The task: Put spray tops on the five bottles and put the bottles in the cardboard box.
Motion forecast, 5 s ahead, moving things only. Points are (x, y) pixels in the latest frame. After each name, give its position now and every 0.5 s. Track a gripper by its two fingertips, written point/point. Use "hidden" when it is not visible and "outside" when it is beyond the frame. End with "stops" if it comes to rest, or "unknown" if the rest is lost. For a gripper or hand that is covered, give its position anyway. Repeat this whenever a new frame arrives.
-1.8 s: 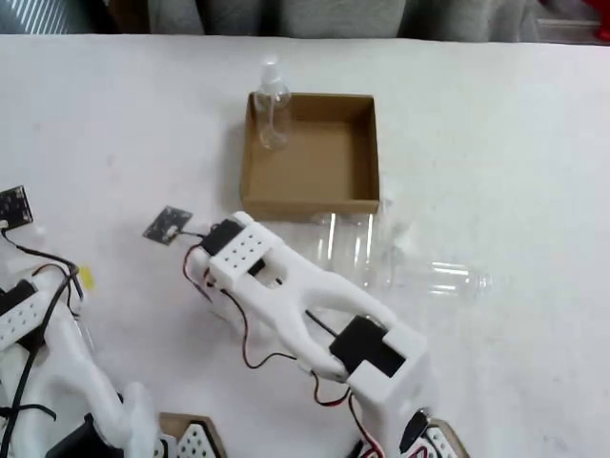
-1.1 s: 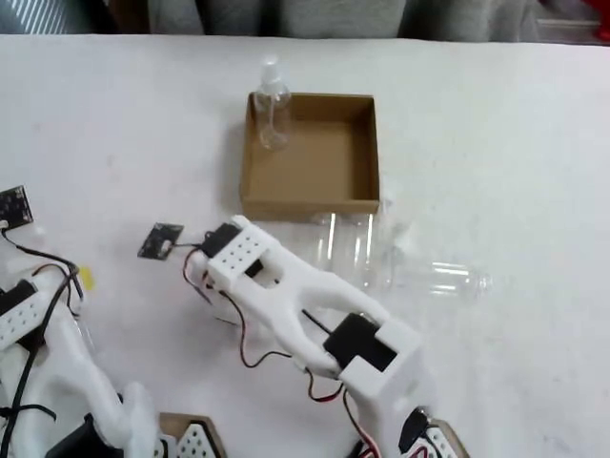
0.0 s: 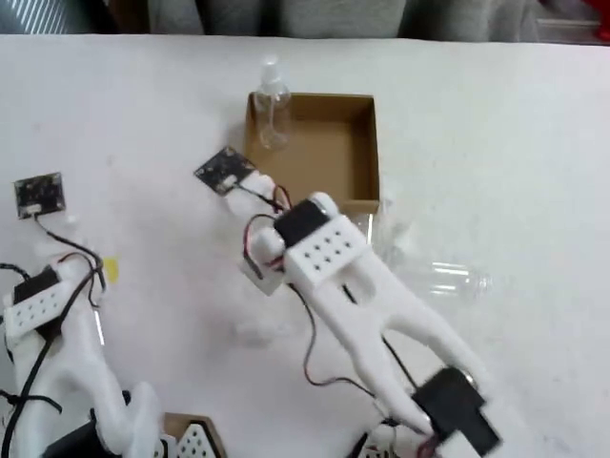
clear plastic bottle: (82, 291) (131, 219) (172, 225) (214, 231) (255, 237) (250, 240) stops
white spray top: hidden hidden hidden hidden (330, 124) (299, 73) (286, 73) (277, 85) (270, 91) (268, 94) (280, 115)
left gripper: (66, 285)/(112, 281) (112, 218)/(172, 219) (156, 212)/(211, 220) (200, 205)/(251, 220) (244, 199)/(291, 220) (242, 201)/(290, 223) (241, 201)/(288, 224) stops
right gripper: (274, 286)/(289, 270) (335, 271)/(355, 258) (326, 220)/(352, 207) (316, 169)/(349, 156) (307, 118)/(347, 105) (270, 65)/(318, 59) (257, 64)/(304, 60) (249, 76)/(295, 73) (242, 80)/(287, 77) (241, 83)/(285, 80) (259, 109)/(299, 106)

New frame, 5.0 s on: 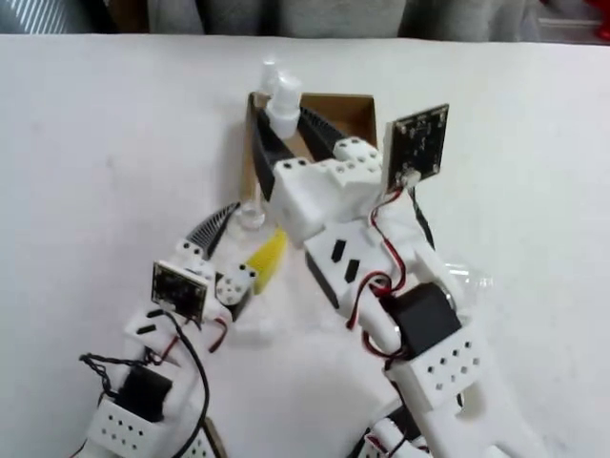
white spray top: (280, 115) (269, 149) (259, 179) (259, 193) (259, 208) (253, 209) (247, 210) stops
right gripper: (259, 109)/(299, 106) (248, 146)/(285, 141) (238, 179)/(274, 172) (236, 194)/(275, 185) (234, 209)/(275, 198) (244, 210)/(272, 200) (253, 211)/(269, 203) (246, 239)/(256, 234) (230, 241)/(237, 236) (234, 222)/(240, 218) (252, 221)/(259, 217)

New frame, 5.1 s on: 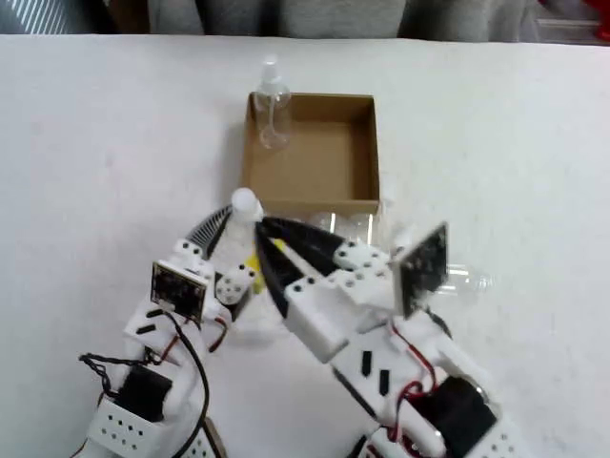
clear plastic bottle: (246, 241) (215, 204) (192, 163) (226, 137) (261, 111) (272, 123) (273, 133) (274, 134) (274, 141) (273, 150) (273, 152)
white spray top: (246, 207) (198, 192) (166, 156) (210, 121) (254, 86) (271, 91) (272, 101) (274, 101) (274, 107) (273, 115) (269, 114)
left gripper: (238, 201)/(287, 226) (196, 173)/(254, 185) (171, 131)/(236, 143) (206, 111)/(264, 123) (242, 91)/(291, 102) (254, 91)/(302, 108) (256, 101)/(303, 115) (259, 102)/(305, 113) (260, 107)/(309, 121) (260, 114)/(314, 131) (255, 114)/(311, 131)
right gripper: (256, 222)/(263, 218) (356, 236)/(364, 236) (371, 246)/(378, 246) (379, 254)/(386, 253) (386, 262)/(394, 259) (393, 256)/(401, 255) stops

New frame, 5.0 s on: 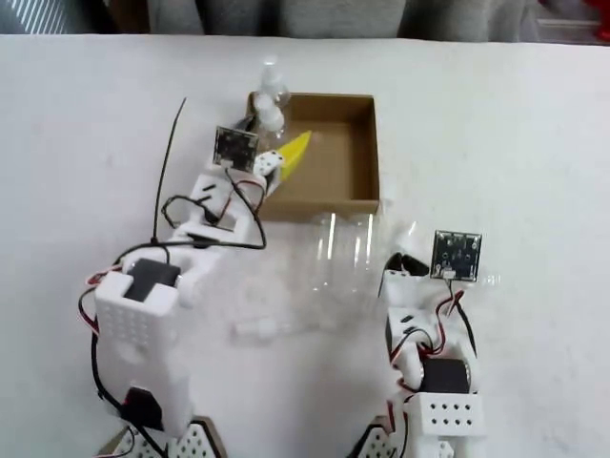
left gripper: (255, 114)/(311, 131) (253, 114)/(311, 130) (239, 101)/(300, 117) (234, 94)/(303, 115) (204, 124)/(281, 148) (202, 190)/(224, 198) (171, 231)/(180, 233) (153, 259)/(162, 260) (163, 273)/(173, 275) (170, 277)/(180, 279) (174, 279)/(184, 281)
right gripper: (395, 254)/(402, 254) (395, 254)/(402, 254) (395, 254)/(402, 254) (395, 254)/(402, 254) (395, 254)/(402, 254) (395, 254)/(402, 254) (423, 245)/(432, 246) (467, 243)/(476, 245) (518, 296)/(526, 301) (537, 321)/(544, 326) (471, 275)/(481, 277)

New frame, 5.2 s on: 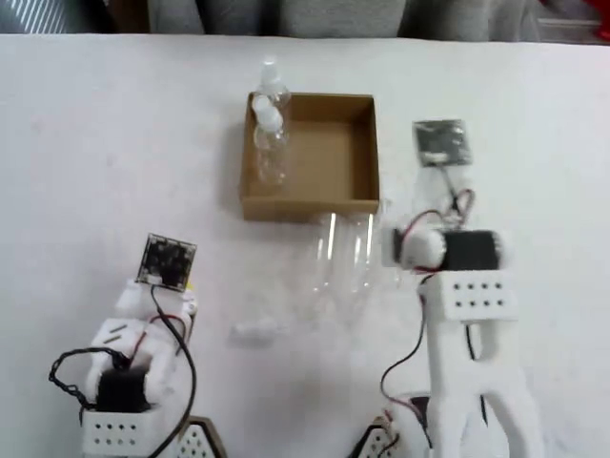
clear plastic bottle: (323, 258) (322, 258) (321, 259) hidden hidden hidden (267, 274) stops
left gripper: (174, 279)/(184, 281) (175, 278)/(184, 281) (175, 278)/(185, 281) (175, 278)/(185, 281) (175, 279)/(185, 282) (175, 280)/(185, 282) (175, 278)/(185, 281) (175, 278)/(185, 281) (175, 278)/(185, 281) (171, 269)/(180, 272) (155, 229)/(164, 233)
right gripper: (428, 254)/(437, 254) (382, 254)/(391, 253) (335, 255)/(345, 251) (312, 263)/(320, 258) (295, 274)/(300, 266) (277, 284)/(280, 275) (271, 270)/(274, 260) (283, 250)/(289, 242) (389, 250)/(398, 246) (511, 311)/(520, 315) (523, 375)/(529, 382)

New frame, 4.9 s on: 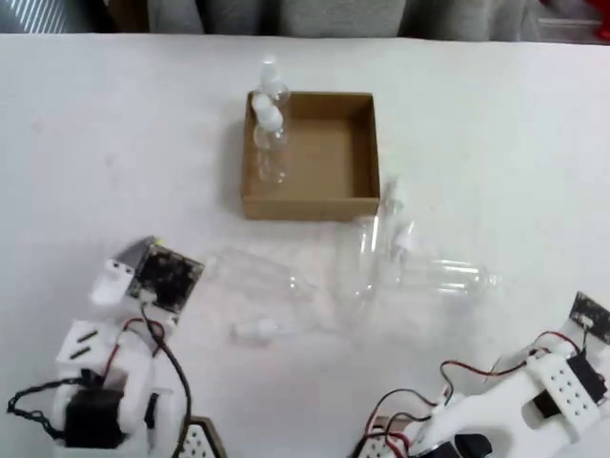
left gripper: (152, 237)/(161, 239) (175, 215)/(183, 227) (234, 254)/(230, 286) (259, 277)/(246, 323) (272, 266)/(261, 310) (281, 260)/(271, 302) (281, 260)/(274, 303) (282, 262)/(279, 306) (282, 262)/(281, 309) (281, 260)/(284, 298) (276, 258)/(282, 296)

